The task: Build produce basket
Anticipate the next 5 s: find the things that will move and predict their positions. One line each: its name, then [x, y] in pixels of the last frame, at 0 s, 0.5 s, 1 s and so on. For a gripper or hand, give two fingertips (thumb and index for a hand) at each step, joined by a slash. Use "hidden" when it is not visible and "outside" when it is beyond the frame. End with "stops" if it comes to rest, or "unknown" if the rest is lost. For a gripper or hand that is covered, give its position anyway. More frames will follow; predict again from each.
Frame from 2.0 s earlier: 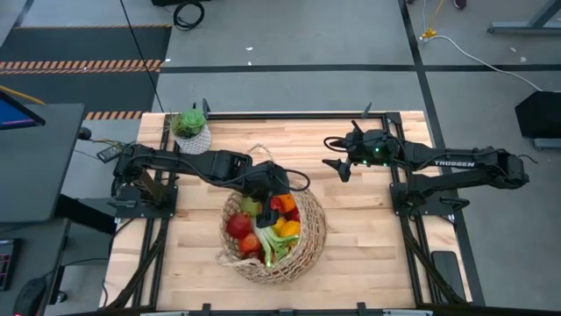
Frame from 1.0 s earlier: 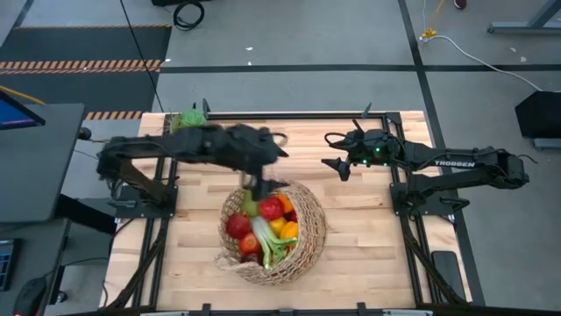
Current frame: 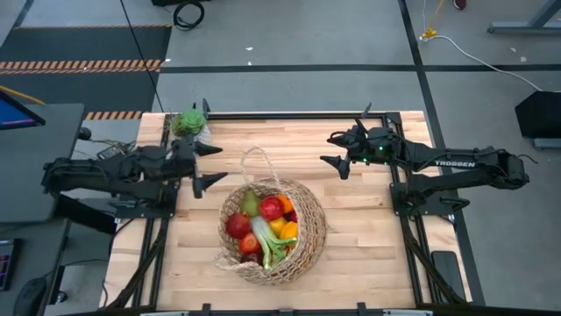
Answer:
robot's left gripper: [225, 150]/[229, 173] [212, 152]/[215, 174] [220, 164]/[223, 184] [222, 170]/[224, 191] [222, 169]/[224, 189] [221, 167]/[224, 186] [222, 173]/[224, 186] [223, 179]/[223, 179] [223, 179]/[223, 179] [218, 176]/[218, 176] [216, 182]/[216, 182]
robot's right gripper: [320, 157]/[327, 141] [320, 153]/[328, 138] [312, 158]/[316, 143] [330, 154]/[336, 137] [338, 166]/[342, 153] [336, 172]/[340, 161] [337, 172]/[338, 166] [337, 173]/[337, 172] [339, 177]/[339, 177] [347, 176]/[347, 176] [347, 176]/[347, 175]

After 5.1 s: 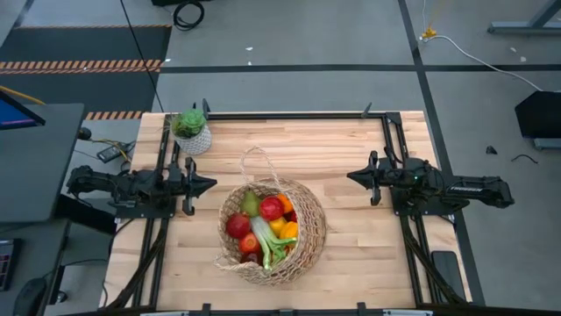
human hand: outside outside outside outside outside outside outside [0, 314]/[4, 308] [2, 306]/[21, 282] stops

